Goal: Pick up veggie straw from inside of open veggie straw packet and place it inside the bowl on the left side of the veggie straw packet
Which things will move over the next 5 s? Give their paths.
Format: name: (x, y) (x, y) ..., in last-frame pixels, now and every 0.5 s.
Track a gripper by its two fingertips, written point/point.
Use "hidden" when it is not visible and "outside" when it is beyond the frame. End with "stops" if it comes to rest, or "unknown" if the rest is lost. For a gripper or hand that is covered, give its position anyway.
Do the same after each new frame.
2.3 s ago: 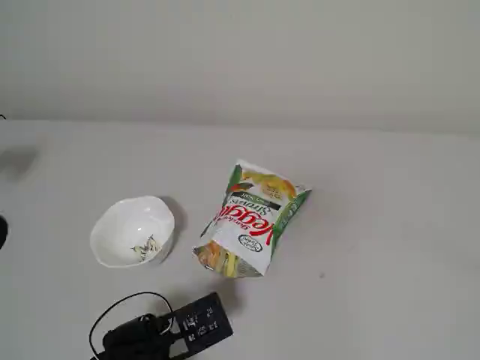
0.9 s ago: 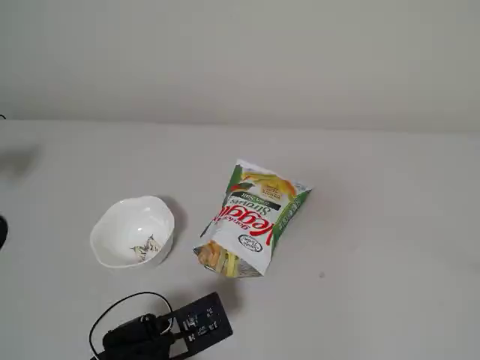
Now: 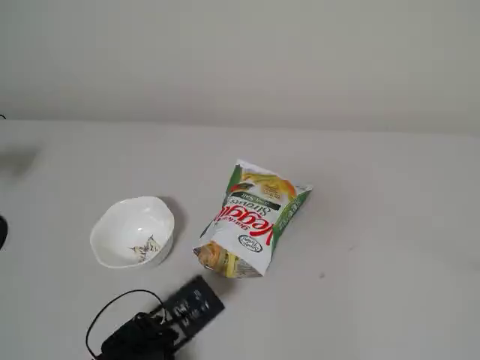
yellow veggie straw: (232, 262) (232, 262) (232, 262) hidden hidden hidden (204, 253) (158, 238) (128, 229) (154, 240) (154, 240)
pale green veggie straw: (222, 258) (222, 258) (222, 258) hidden hidden hidden hidden hidden (124, 232) (147, 246) (147, 246)
black robot gripper: (162, 336)/(168, 341) (190, 300)/(201, 305) (212, 270)/(228, 276) (217, 263)/(235, 269) (223, 260)/(232, 264) (216, 260)/(225, 264) (195, 255)/(203, 259) (150, 240)/(158, 245) (116, 230)/(125, 236) (119, 235)/(133, 245) (136, 240)/(147, 251)

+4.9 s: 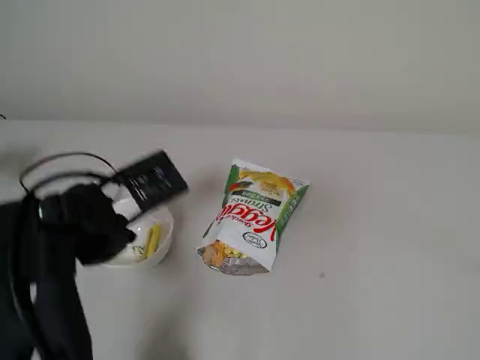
black robot gripper: (120, 229)/(133, 238) (165, 295)/(170, 307) (172, 337)/(175, 347) (172, 346)/(174, 355) stops

